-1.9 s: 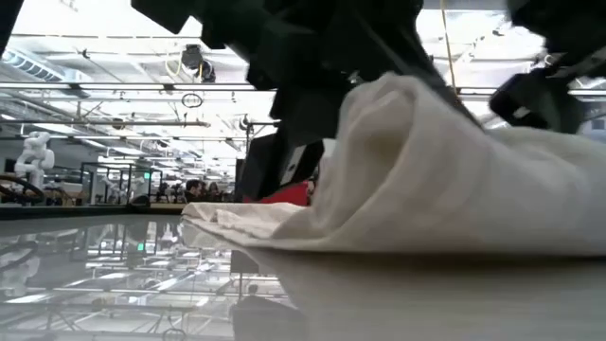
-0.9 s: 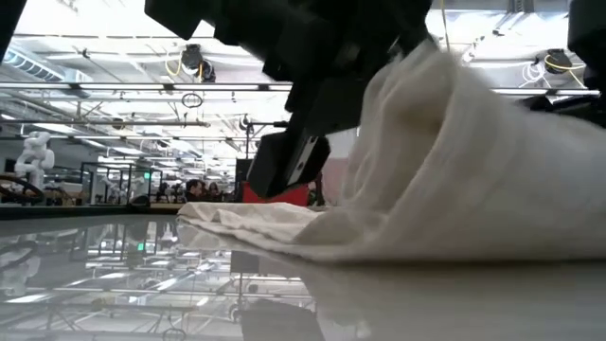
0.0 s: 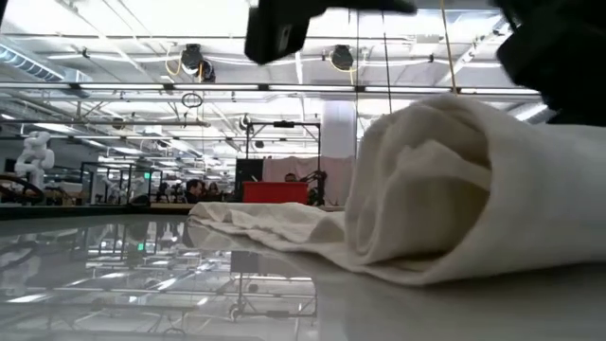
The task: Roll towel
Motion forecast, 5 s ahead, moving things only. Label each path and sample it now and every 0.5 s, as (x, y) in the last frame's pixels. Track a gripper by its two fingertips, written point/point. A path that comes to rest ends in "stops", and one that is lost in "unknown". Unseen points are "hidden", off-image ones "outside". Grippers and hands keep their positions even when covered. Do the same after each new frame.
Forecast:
cream woven towel: (464, 194) (466, 195) (449, 192) (425, 186) (419, 188) (421, 191) (419, 203) (417, 215) (418, 216) (419, 214) (420, 209)
robot's left gripper: outside (402, 19)/outside (456, 2)/outside (411, 91)/(477, 19) (412, 124)/(494, 40) (409, 170)/(462, 128) (397, 194)/(408, 187) (400, 211)/(410, 204) (394, 220)/(404, 213) (393, 222)/(402, 215) (374, 205)/(402, 180)
robot's right gripper: outside outside outside (592, 163)/(590, 169) (577, 165)/(575, 171) (566, 174)/(564, 180) (556, 120)/(527, 169) outside/(524, 143) outside/(508, 187) outside/(516, 225) (601, 241)/(578, 238)

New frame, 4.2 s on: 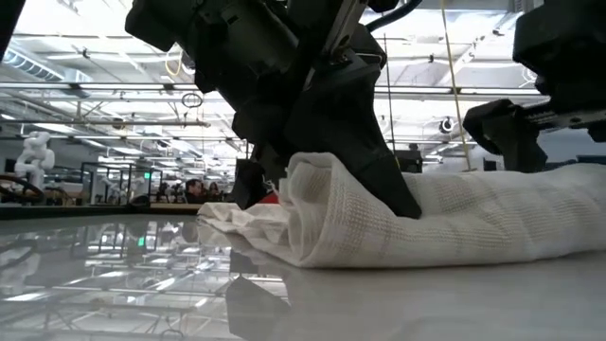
cream woven towel: (419, 217) (419, 212) (420, 207) (420, 203) (420, 202) (420, 204) (422, 210) (428, 210) (431, 210) (428, 210) (425, 209)
robot's left gripper: (393, 221)/(402, 214) (392, 222)/(402, 215) (328, 167)/(366, 120) (348, 70)/outside (374, 109)/(433, 57) (399, 133)/(456, 85) (400, 197)/(452, 173) (416, 201)/(419, 200) (434, 191)/(439, 187) (441, 189)/(447, 185) (437, 194)/(451, 182)
robot's right gripper: outside/(517, 204) outside/(529, 232) (592, 239)/(585, 238) (604, 231)/(595, 232) outside outside/(600, 205) (587, 198)/(580, 204) outside/(570, 181) outside/(517, 122) outside/(532, 193) outside/(539, 229)

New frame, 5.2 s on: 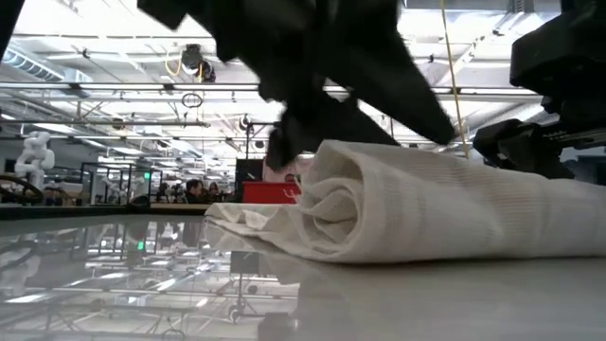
cream woven towel: (424, 208) (424, 208) (429, 203) (432, 199) (434, 195) (435, 195) (433, 200) (433, 204) (436, 206) stops
robot's left gripper: (421, 167)/(453, 134) (374, 78)/outside (404, 100)/(470, 25) (412, 107)/(480, 33) (374, 129)/(443, 52) (400, 113)/(468, 37) (391, 168)/(454, 108) (406, 178)/(422, 165) (412, 181)/(428, 168) (415, 186)/(430, 171) (414, 187)/(430, 172)
robot's right gripper: outside/(542, 234) outside/(541, 237) outside/(580, 231) outside/(583, 211) (601, 167)/(582, 184) outside/(603, 205) (591, 177)/(580, 197) (582, 164)/(560, 199) (602, 111)/(530, 161) outside/(550, 162) outside/(536, 193)

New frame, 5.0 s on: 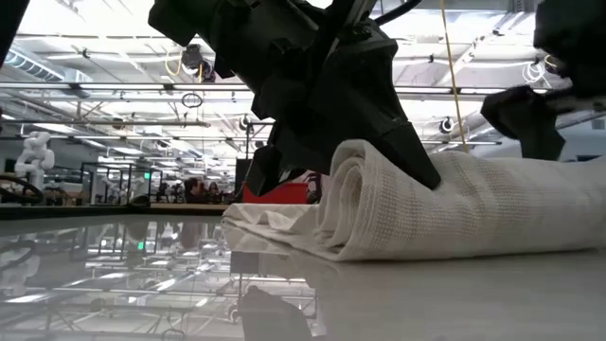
cream woven towel: (439, 206) (440, 199) (442, 195) (443, 196) (442, 190) (436, 186) (436, 195) (439, 201) (437, 205) (433, 207) (432, 208)
robot's left gripper: (414, 187)/(430, 172) (413, 188)/(429, 172) (418, 127)/(435, 104) (398, 81)/outside (389, 97)/(462, 13) (407, 136)/(481, 71) (415, 170)/(442, 147) (422, 182)/(430, 173) (400, 201)/(408, 193) (396, 205)/(404, 197) (389, 210)/(397, 202)
robot's right gripper: outside/(533, 188) outside/(533, 219) outside/(577, 225) outside/(604, 228) outside outside outside outside outside/(548, 140) outside/(538, 170) outside/(514, 207)

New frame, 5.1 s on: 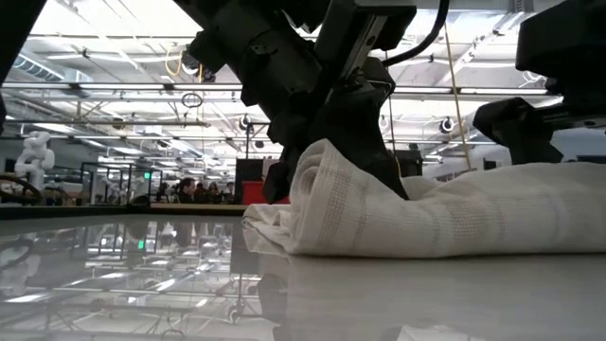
cream woven towel: (432, 208) (424, 200) (426, 198) (428, 196) (430, 194) (431, 200) (434, 205) (440, 205) (443, 201) stops
robot's left gripper: (389, 210)/(397, 203) (386, 190)/(399, 173) (335, 121)/(371, 60) (355, 20)/outside (384, 114)/(453, 33) (357, 201)/(413, 182) (369, 220)/(389, 211) (390, 211)/(400, 200) (410, 192)/(423, 176) (419, 179)/(433, 160) (420, 179)/(433, 160)
robot's right gripper: outside/(524, 215) (562, 221)/(532, 217) (591, 222)/(569, 222) outside/(586, 215) (580, 179)/(563, 189) (560, 187)/(547, 197) (565, 190)/(542, 205) (569, 114)/(504, 147) (584, 145)/(497, 152) outside/(525, 183) outside/(516, 209)

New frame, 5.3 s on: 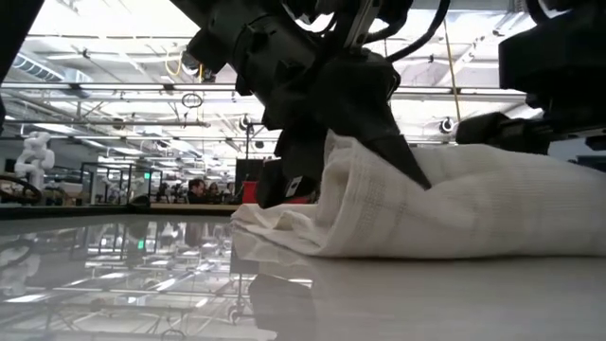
cream woven towel: (439, 203) (439, 197) (442, 192) (439, 192) (437, 193) (430, 200) (428, 205) (422, 206) (422, 206) (421, 205) (415, 199)
robot's left gripper: (404, 194)/(418, 178) (342, 200)/(388, 140) (281, 97)/(310, 16) (329, 59)/outside (390, 100)/(457, 16) (375, 179)/(434, 147) (353, 212)/(401, 195) (346, 224)/(401, 195) (346, 230)/(401, 197) (340, 234)/(396, 201) (336, 208)/(395, 160)
robot's right gripper: outside/(541, 238) (595, 236)/(575, 236) outside outside (596, 212)/(581, 224) (585, 214)/(560, 233) (564, 131)/(491, 176) (598, 86)/(501, 123) outside/(486, 182) (602, 239)/(486, 225) (566, 238)/(526, 234)

